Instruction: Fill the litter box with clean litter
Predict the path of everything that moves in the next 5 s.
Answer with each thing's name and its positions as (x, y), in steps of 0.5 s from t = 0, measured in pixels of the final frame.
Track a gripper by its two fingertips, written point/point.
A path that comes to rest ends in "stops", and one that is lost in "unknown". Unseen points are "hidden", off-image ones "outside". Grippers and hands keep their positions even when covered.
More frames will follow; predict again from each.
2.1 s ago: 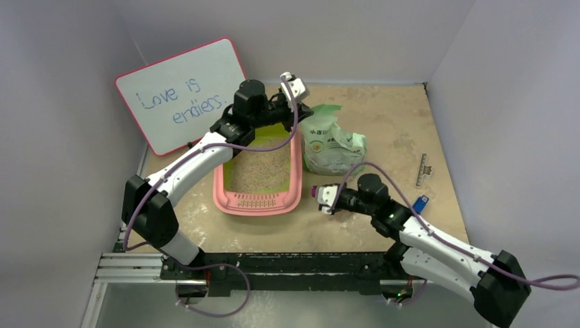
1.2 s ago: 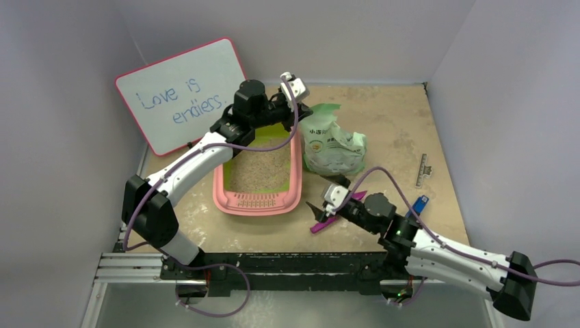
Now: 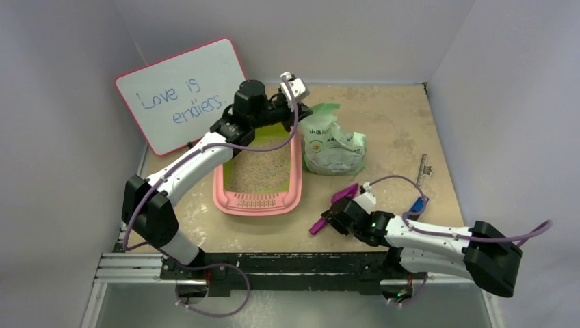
magenta plastic scoop: (338, 206) (336, 201) (328, 199) (320, 199) (317, 203) (316, 203) (326, 193) (358, 161) (375, 140) (378, 102) (358, 101)
robot's left gripper: (312, 111)/(312, 111) (311, 110)/(311, 111) (311, 110)/(311, 111) (311, 110)/(311, 111) (311, 110)/(311, 111) (311, 110)/(311, 111) (311, 111)/(311, 111) (313, 114)/(314, 117) (317, 117)/(318, 120) stops
robot's right gripper: (324, 215)/(330, 219) (329, 212)/(336, 214) (315, 215)/(320, 211) (323, 211)/(329, 208) (318, 217)/(333, 210) (315, 223)/(329, 219) (321, 222)/(325, 220) (345, 187)/(351, 187) (368, 172)/(375, 172) (376, 128)/(384, 126) (360, 119)/(365, 117)

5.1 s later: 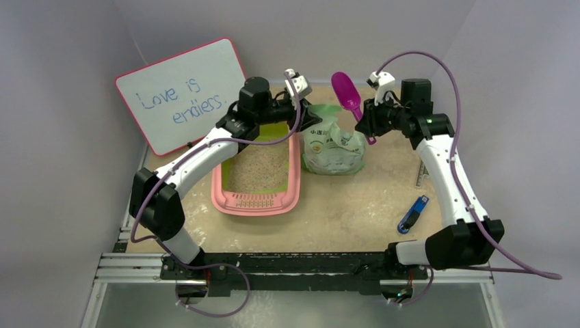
magenta plastic scoop: (352, 105) (343, 117) (340, 122) (341, 122) (341, 121) (342, 121) (342, 122) (342, 122) (342, 123) stops
robot's left gripper: (318, 111)/(322, 119) (324, 111)/(328, 119) (322, 99)/(329, 108) (320, 96)/(329, 104) (320, 96)/(329, 103) (319, 96)/(328, 103) (321, 99)/(327, 105) (324, 101)/(327, 104) (323, 100)/(330, 106) (327, 102)/(328, 103) (330, 105)/(331, 106)
robot's right gripper: (357, 126)/(363, 123) (347, 140)/(351, 136) (348, 143)/(353, 139) (347, 142)/(352, 138) (349, 142)/(354, 137) (349, 142)/(354, 139) (347, 143)/(352, 139) (349, 144)/(353, 139) (351, 144)/(355, 138) (350, 144)/(354, 138) (344, 147)/(358, 134)

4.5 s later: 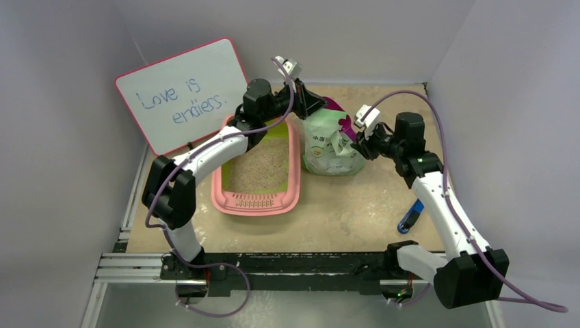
magenta plastic scoop: (343, 125) (343, 128) (345, 127) (346, 126) (345, 123) (345, 124) (344, 125) (346, 125) (352, 119) (360, 122) (357, 132)
robot's left gripper: (328, 102)/(328, 102) (330, 105)/(331, 106) (330, 104)/(331, 105) (329, 102)/(330, 103) (325, 98)/(326, 99) (326, 99)/(327, 100) (324, 100)/(326, 101) (322, 100)/(330, 106) (319, 103)/(328, 111) (318, 99)/(327, 107) (316, 98)/(326, 107)
robot's right gripper: (350, 143)/(354, 138) (344, 146)/(358, 134) (354, 139)/(370, 140) (353, 142)/(361, 140) (354, 141)/(359, 138) (354, 141)/(359, 137) (353, 144)/(355, 141) (357, 140)/(360, 137) (360, 137)/(364, 135) (366, 136)/(370, 135) (362, 144)/(366, 144)

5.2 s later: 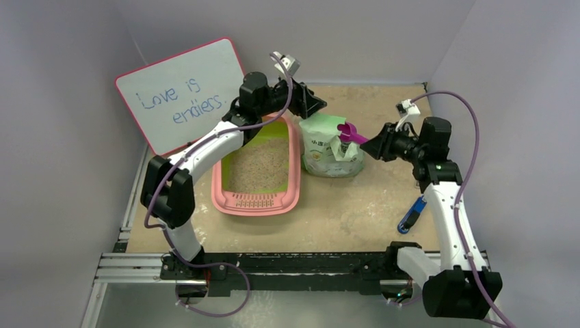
magenta plastic scoop: (355, 138) (356, 134) (365, 125) (370, 127) (371, 147) (367, 150) (362, 144) (359, 141) (357, 143) (361, 137) (362, 136)
robot's left gripper: (314, 93)/(326, 103) (296, 104)/(310, 124) (314, 124)/(316, 128) (317, 127)/(318, 127) (313, 126)/(314, 127) (314, 126)/(315, 127) (315, 126)/(316, 127) (321, 106)/(324, 112) (322, 112)/(323, 113) stops
robot's right gripper: (362, 145)/(367, 144) (362, 140)/(366, 140) (364, 137)/(369, 136) (384, 125)/(390, 125) (384, 154)/(390, 156) (378, 152)/(383, 153) (366, 153)/(372, 153) (372, 140)/(379, 140) (364, 146)/(371, 146) (369, 142)/(377, 141) (369, 135)/(377, 135)

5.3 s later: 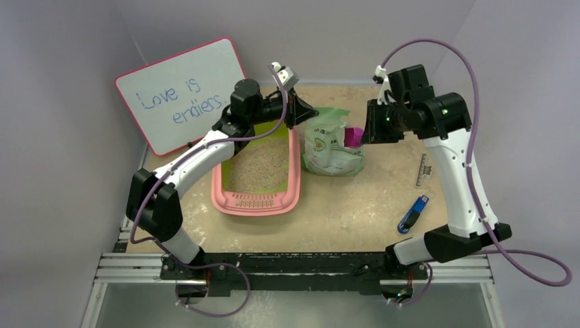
magenta plastic scoop: (361, 137) (358, 136) (355, 134) (353, 133) (347, 137) (345, 139) (346, 139) (346, 139) (350, 142) (353, 145) (356, 149)
robot's left gripper: (319, 112)/(319, 112) (318, 112)/(319, 112) (319, 114)/(320, 115) (319, 116)/(320, 117) (320, 118)/(320, 119) (314, 121)/(318, 129) (305, 121)/(312, 136) (304, 131)/(312, 143) (315, 135)/(315, 136) stops
robot's right gripper: (364, 140)/(371, 139) (369, 140)/(377, 140) (369, 142)/(376, 143) (361, 137)/(366, 138) (351, 143)/(357, 143) (347, 157)/(353, 157) (349, 146)/(354, 146) (349, 146)/(354, 146) (361, 146)/(366, 146) (359, 159)/(364, 160) (364, 165)/(369, 167)

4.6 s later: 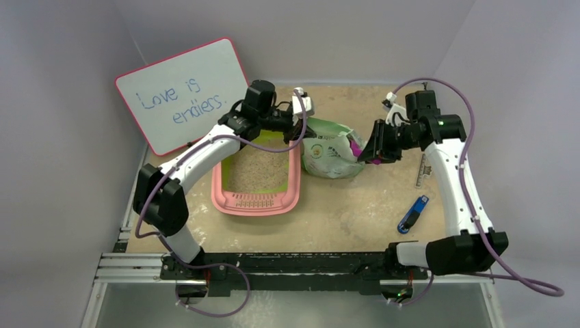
magenta plastic scoop: (353, 146) (353, 148) (343, 144) (347, 138) (353, 137) (357, 138) (363, 141) (368, 144) (370, 145) stops
robot's right gripper: (360, 159)/(365, 161) (361, 164)/(366, 166) (345, 159)/(351, 161) (355, 140)/(358, 144) (358, 142)/(360, 145) (364, 145)/(366, 147) (374, 149)/(375, 151) (377, 150)/(377, 153) (380, 155)/(380, 158) (383, 155)/(382, 158) (385, 152)/(384, 156)

